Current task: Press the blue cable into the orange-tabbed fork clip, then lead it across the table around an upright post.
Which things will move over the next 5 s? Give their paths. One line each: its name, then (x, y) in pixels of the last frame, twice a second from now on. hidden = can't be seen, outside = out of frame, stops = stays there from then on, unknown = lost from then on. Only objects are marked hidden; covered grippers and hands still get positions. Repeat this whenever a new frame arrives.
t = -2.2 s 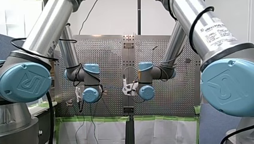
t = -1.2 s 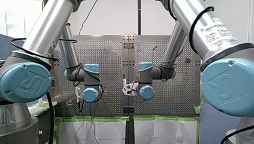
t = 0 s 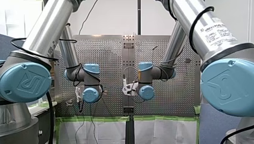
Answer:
blue cable: (92, 117) (92, 117) (92, 117) (92, 118) (91, 120) (90, 121) (90, 121) (90, 117) (87, 116) (84, 117) (84, 119)
robot's left gripper: (100, 88) (100, 88) (100, 88) (100, 90) (99, 94) (99, 94) (99, 94) (102, 90) (96, 84) (93, 86) (92, 88)
robot's right gripper: (136, 85) (136, 85) (136, 85) (136, 85) (136, 85) (134, 92) (135, 97) (133, 85) (132, 83) (127, 91) (124, 97)

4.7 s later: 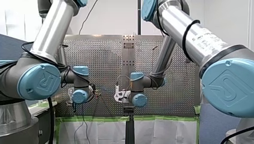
robot's left gripper: (93, 87) (90, 88) (89, 89) (88, 96) (90, 104) (90, 102) (89, 100) (89, 100) (91, 98) stops
robot's right gripper: (125, 93) (123, 100) (123, 103) (123, 101) (125, 100) (127, 99) (127, 98) (127, 98) (128, 97) (132, 95) (134, 94)

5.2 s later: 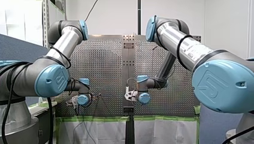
blue cable: (84, 120) (84, 120) (83, 120) (85, 121) (91, 120) (92, 119) stops
robot's left gripper: (90, 96) (89, 97) (87, 101) (88, 106) (90, 103) (91, 98) (93, 99) stops

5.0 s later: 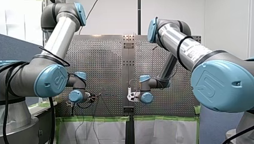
robot's left gripper: (94, 98) (98, 98) (102, 94) (104, 93) (103, 91) (105, 94) (107, 95) stops

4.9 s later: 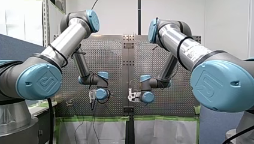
blue cable: (94, 119) (95, 116) (95, 111) (93, 107) (95, 103) (97, 100) (98, 98) (98, 96) (98, 95) (99, 94) (100, 93)
robot's left gripper: (107, 94) (110, 90) (113, 82) (116, 67) (117, 57) (118, 53) (121, 49) (124, 43) (126, 38) (131, 37) (136, 37)
robot's right gripper: (138, 96) (138, 92) (137, 82) (137, 70) (137, 56) (139, 41) (143, 36) (149, 36) (154, 35) (160, 34) (165, 34)

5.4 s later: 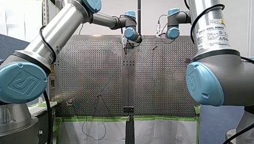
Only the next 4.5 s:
blue cable: (100, 93) (101, 92) (102, 92) (102, 91) (102, 91) (103, 91) (104, 91) (105, 90) (106, 89) (107, 89)
robot's left gripper: (140, 39) (144, 40) (147, 44) (146, 47) (146, 48) (145, 52) (145, 52) (143, 52) (144, 57) (144, 57)
robot's right gripper: (167, 34) (171, 36) (174, 39) (174, 42) (174, 44) (173, 47) (172, 54) (171, 60) (172, 70) (175, 79)

